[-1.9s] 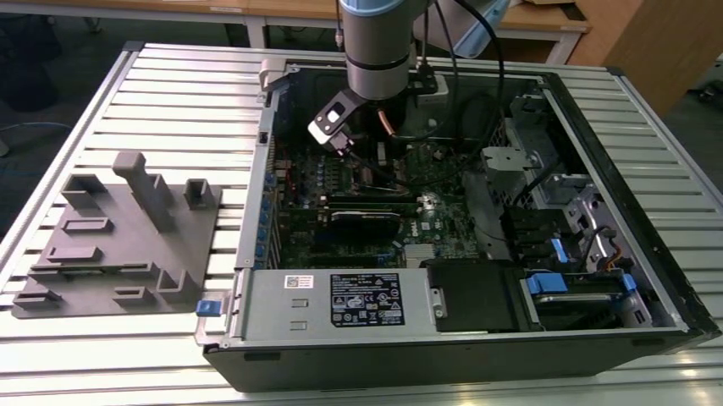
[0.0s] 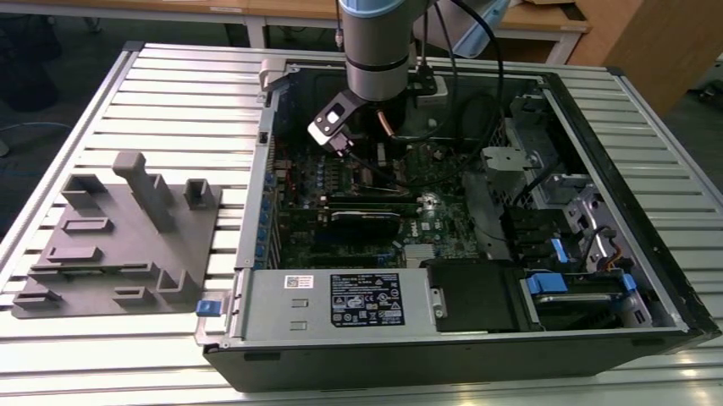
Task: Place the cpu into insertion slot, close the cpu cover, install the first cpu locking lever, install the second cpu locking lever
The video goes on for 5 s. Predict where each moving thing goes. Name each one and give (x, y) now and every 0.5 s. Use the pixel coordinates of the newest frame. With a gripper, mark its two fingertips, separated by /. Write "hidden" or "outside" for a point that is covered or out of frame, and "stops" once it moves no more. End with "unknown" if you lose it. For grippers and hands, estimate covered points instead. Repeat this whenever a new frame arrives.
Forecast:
gripper: (380, 190)/(378, 170) (380, 190)/(378, 170) (381, 190)/(379, 169) (381, 191)/(378, 168) (381, 189)/(379, 167) (382, 186)/(379, 163) (382, 184)/(380, 161) (382, 184)/(380, 161) (382, 183)/(380, 164) (381, 179)/(380, 169) (381, 174)/(381, 174)

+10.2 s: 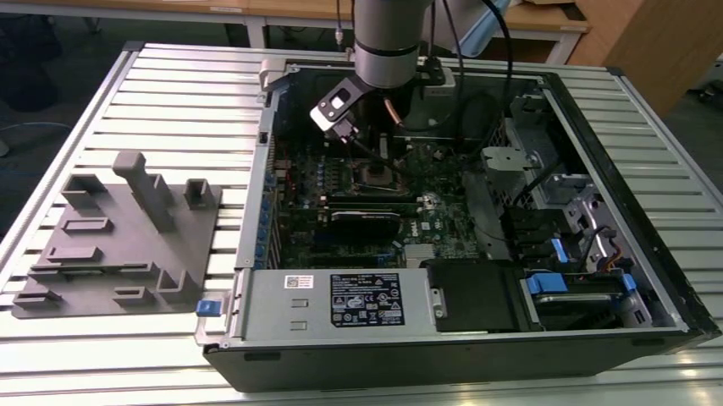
gripper: (377, 172)/(377, 172) (378, 168)/(378, 168) (379, 164)/(379, 164) (379, 163)/(379, 163) (380, 155)/(380, 155) (380, 154)/(380, 154) stops

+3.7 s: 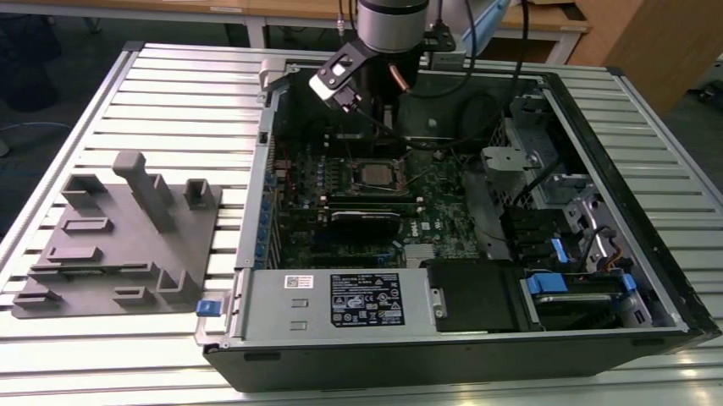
gripper: (381, 152)/(381, 152) (381, 151)/(381, 151) (381, 150)/(381, 150) (381, 149)/(381, 148) (382, 148)/(382, 148) (382, 148)/(382, 147) (389, 148)/(389, 148) (395, 148)/(395, 148) stops

